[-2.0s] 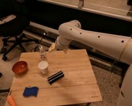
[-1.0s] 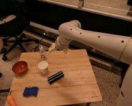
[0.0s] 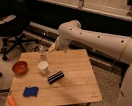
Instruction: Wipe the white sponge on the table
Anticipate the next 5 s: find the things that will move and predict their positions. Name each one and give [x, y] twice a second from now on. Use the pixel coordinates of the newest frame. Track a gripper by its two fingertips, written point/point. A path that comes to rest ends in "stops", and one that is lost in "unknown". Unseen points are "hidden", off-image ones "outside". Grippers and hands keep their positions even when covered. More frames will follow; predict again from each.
robot's right gripper: [49, 52]/[64, 52] [40, 52]/[56, 49] [30, 59]/[46, 51] [21, 73]/[35, 60] [18, 82]/[31, 67] [17, 88]/[28, 72] [19, 92]/[29, 76] [20, 96]/[27, 79] [19, 98]/[26, 80] [18, 100]/[24, 82] [18, 101]/[22, 84]

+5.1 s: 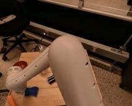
blue sponge: [31, 92] [31, 92] [31, 92] [31, 91] [31, 91] [29, 91] [27, 90] [24, 88] [28, 84] [32, 82] [37, 82]
robot's right gripper: [19, 101]/[23, 84] [23, 100]/[26, 83] [24, 101]/[27, 85] [26, 97]/[28, 88] [26, 96]/[27, 88] [24, 97]/[26, 88] [22, 96]/[23, 87] [20, 91]/[21, 83] [25, 85]/[26, 77] [30, 84]/[31, 76] [34, 86]/[36, 78]

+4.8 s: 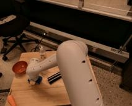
blue sponge: [35, 80] [41, 84] [38, 92] [30, 98] [20, 98] [17, 96] [17, 93] [19, 90] [21, 86] [25, 85] [31, 85]
robot's right gripper: [32, 85]/[34, 78] [37, 88]/[39, 80] [35, 95]/[36, 86] [26, 104]/[26, 95] [16, 104]/[16, 98] [10, 100]/[11, 95] [11, 95]/[12, 91] [14, 92]/[14, 87] [17, 87]/[17, 83] [21, 86]/[22, 82] [30, 85]/[30, 81]

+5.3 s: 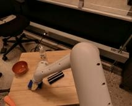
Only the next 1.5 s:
blue sponge: [35, 85] [38, 88] [36, 93] [30, 97]
robot's right gripper: [33, 86]/[34, 82] [35, 92]/[36, 87] [32, 99]/[33, 94] [26, 101]/[26, 96]

